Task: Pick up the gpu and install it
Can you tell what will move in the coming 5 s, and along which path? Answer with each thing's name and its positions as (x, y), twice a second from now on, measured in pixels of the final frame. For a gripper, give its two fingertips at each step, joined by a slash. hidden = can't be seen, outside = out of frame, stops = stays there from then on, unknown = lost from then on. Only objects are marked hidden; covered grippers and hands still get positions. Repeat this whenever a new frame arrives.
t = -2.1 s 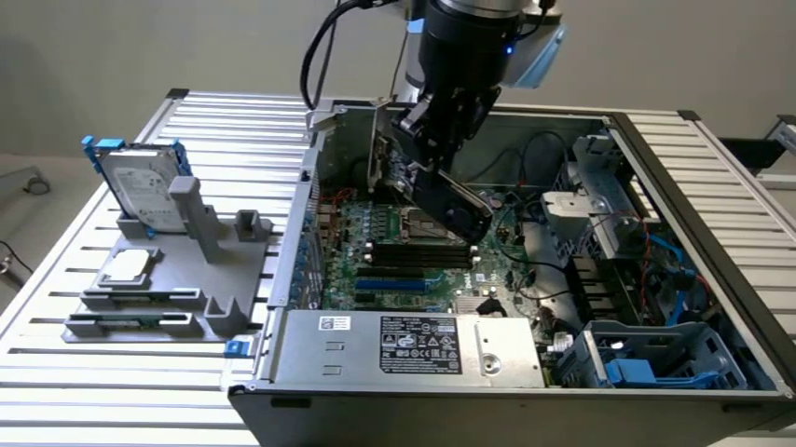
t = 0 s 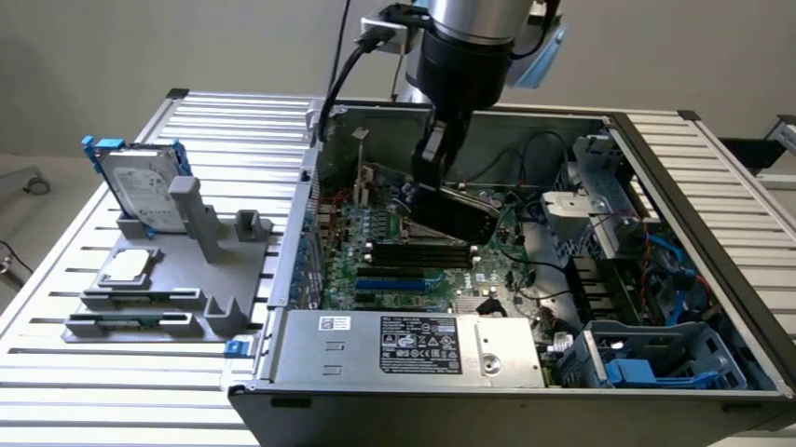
black graphics card: (433, 205) (432, 208) (431, 211) (431, 215) (428, 220) (423, 226) (418, 232) (414, 237) (410, 241) (406, 244) (405, 246)
gripper: (430, 189)/(426, 198) (430, 193)/(427, 202) (429, 197)/(427, 207) (427, 202)/(427, 212) (426, 207)/(426, 217) (422, 212)/(423, 222) (415, 218)/(417, 228) (412, 223)/(414, 233) (406, 226)/(407, 236) stops

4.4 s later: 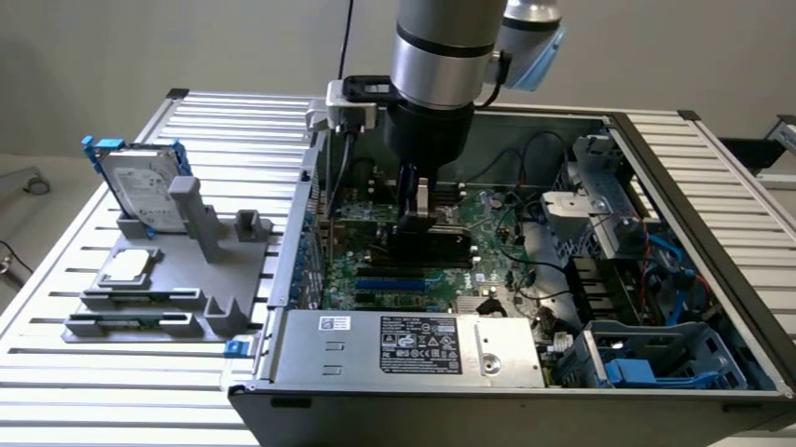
black graphics card: (407, 243) (405, 246) (403, 248) (401, 250) (400, 253) (399, 254) (398, 255) (397, 256) stops
gripper: (403, 227)/(404, 237) (402, 229)/(403, 240) (401, 233)/(402, 243) (400, 235)/(401, 246) (399, 239)/(399, 250) (397, 241)/(398, 252) (396, 242)/(397, 253) (395, 243)/(396, 254) stops

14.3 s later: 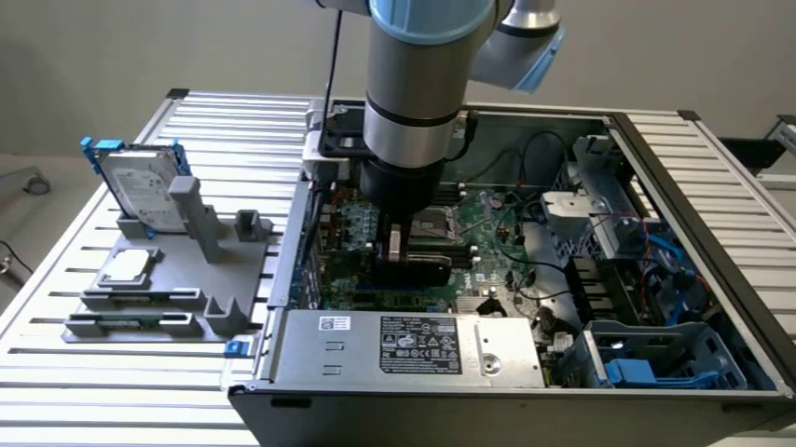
gripper: (386, 256)/(386, 267) (386, 256)/(386, 267) (385, 256)/(385, 268) (385, 257)/(385, 268) (385, 252)/(385, 272) (385, 248)/(385, 273) (384, 239)/(384, 264) (384, 231)/(383, 256) (383, 238)/(383, 250) stops

